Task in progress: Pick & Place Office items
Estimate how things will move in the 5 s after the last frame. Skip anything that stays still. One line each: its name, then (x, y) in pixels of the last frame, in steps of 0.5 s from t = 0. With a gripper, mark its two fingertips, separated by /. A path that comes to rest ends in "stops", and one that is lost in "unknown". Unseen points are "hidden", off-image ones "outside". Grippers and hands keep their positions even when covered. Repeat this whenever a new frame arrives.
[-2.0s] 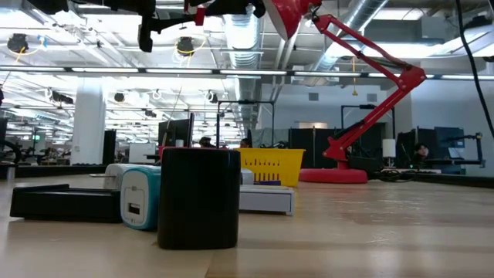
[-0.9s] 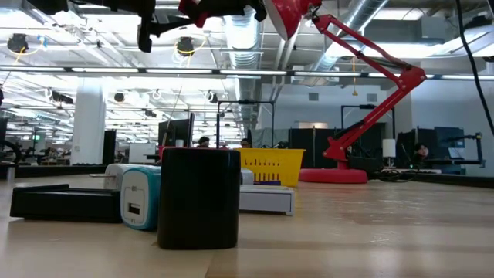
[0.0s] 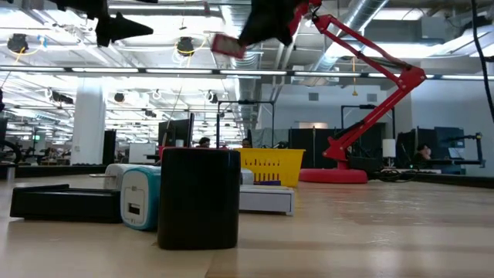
small red box: (228, 46) (244, 117) (260, 148) hidden hidden hidden hidden hidden hidden hidden hidden
robot's left gripper: (154, 30)/(158, 2) (156, 35)/(161, 7) (161, 40)/(166, 14) (163, 38)/(169, 11) stops
robot's right gripper: (238, 42)/(240, 46) (254, 114)/(256, 116) (273, 146)/(274, 148) (270, 162)/(271, 162) (273, 163)/(274, 164) (274, 164)/(276, 165) (274, 164)/(276, 165) (274, 164)/(276, 165) (271, 159)/(274, 161) (258, 106)/(262, 112) (264, 76)/(271, 101)

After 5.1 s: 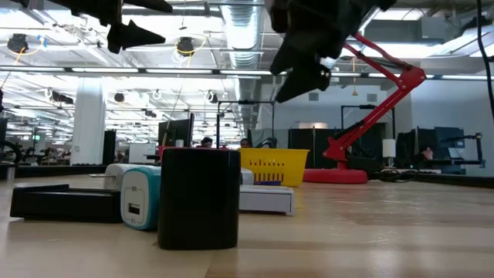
small dark blue box: (261, 186) (261, 186) (261, 186) (261, 186) (261, 186) (252, 152) (238, 94) (224, 37) (217, 13) stops
robot's left gripper: (166, 39)/(172, 11) (169, 44)/(171, 8) (160, 71)/(161, 39) (163, 65)/(165, 31) (164, 64)/(165, 29) (162, 65)/(168, 24) (204, 31)/outside (219, 27)/outside (213, 37)/(216, 5) (212, 24)/(213, 9) (211, 23)/(211, 13)
robot's right gripper: (272, 75)/(277, 101) (274, 129)/(290, 145) (261, 194)/(284, 197) (257, 193)/(276, 193) (263, 194)/(272, 193) (279, 146)/(285, 146) (266, 32)/(273, 39) (244, 19)/(251, 27) (232, 18)/(239, 27) (233, 21)/(240, 29) (229, 3)/(240, 26)

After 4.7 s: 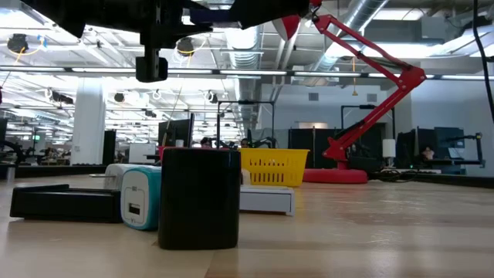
small dark blue box: (216, 15) (215, 9) (215, 3) (213, 2) (212, 2) (213, 5) (231, 34) (249, 63) (261, 114) (266, 141) hidden
robot's left gripper: (211, 24)/(212, 13) (213, 19)/(213, 7) (216, 8)/outside (215, 6)/outside (214, 6)/outside (213, 8)/outside (211, 12)/outside outside outside outside outside
robot's right gripper: (232, 19)/(240, 27) outside/(246, 29) outside/(249, 24) outside/(234, 27) outside/(223, 33) (211, 1)/(216, 15) (213, 5)/(216, 14) (253, 64)/(255, 68) (264, 121)/(265, 122) (268, 142)/(270, 142) (269, 156)/(270, 155)

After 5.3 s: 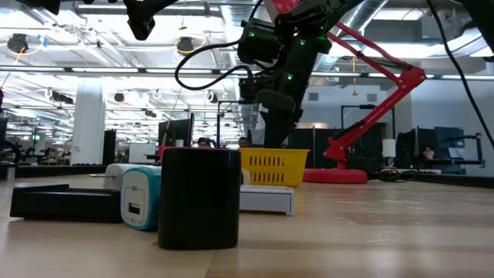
robot's left gripper: outside outside outside outside outside outside outside outside (184, 3)/outside outside outside
robot's right gripper: (266, 156)/(267, 156) (266, 156)/(267, 155) (265, 156)/(266, 156) (267, 162)/(268, 162) (266, 166)/(267, 165) (268, 167)/(269, 167) (268, 167)/(269, 167) (267, 165)/(269, 164) (254, 85)/(259, 92) (282, 86)/(283, 93) (314, 101)/(314, 102)

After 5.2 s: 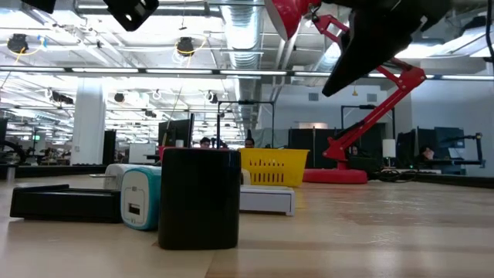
shallow black tray: (69, 204) (69, 204) (69, 204) (69, 204) (70, 203) (71, 200) (72, 197) (70, 200) (69, 202) (62, 203) (53, 203)
robot's left gripper: outside outside (166, 36)/outside (155, 110)/(153, 88) (163, 141)/(159, 128) (147, 167)/(143, 168) (136, 186)/(134, 192) (127, 180)/(128, 182) (123, 184)/(128, 187) (134, 186)/(137, 193) (136, 192)/(138, 196)
robot's right gripper: (325, 94)/(323, 96) (321, 96)/(320, 99) (313, 101)/(314, 103) (308, 98)/(311, 100) (306, 101)/(310, 103) stops

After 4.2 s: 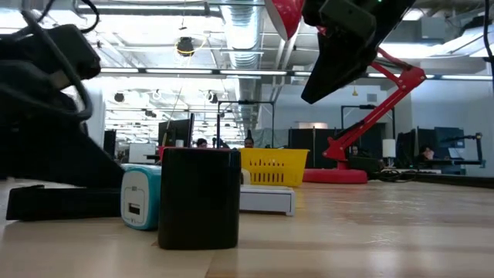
white and teal plug charger: (134, 178) (135, 178) (137, 178) (142, 141) (181, 75) (193, 95) (200, 132) hidden hidden hidden hidden
shallow black tray: (68, 203) (59, 203) (49, 203) stops
robot's left gripper: (132, 183)/(139, 187) (135, 191)/(138, 195) (137, 191)/(138, 194) (140, 172)/(141, 172) (188, 69)/(192, 59) (188, 108)/(193, 102) (195, 134)/(198, 133) (194, 156)/(198, 156) (196, 158)/(200, 158) (197, 158)/(201, 158) (204, 127)/(209, 124)
robot's right gripper: (303, 100)/(307, 103) (303, 101)/(307, 103) (303, 101)/(307, 103) (303, 101)/(307, 103) (293, 97)/(299, 100) (292, 97)/(298, 99) stops

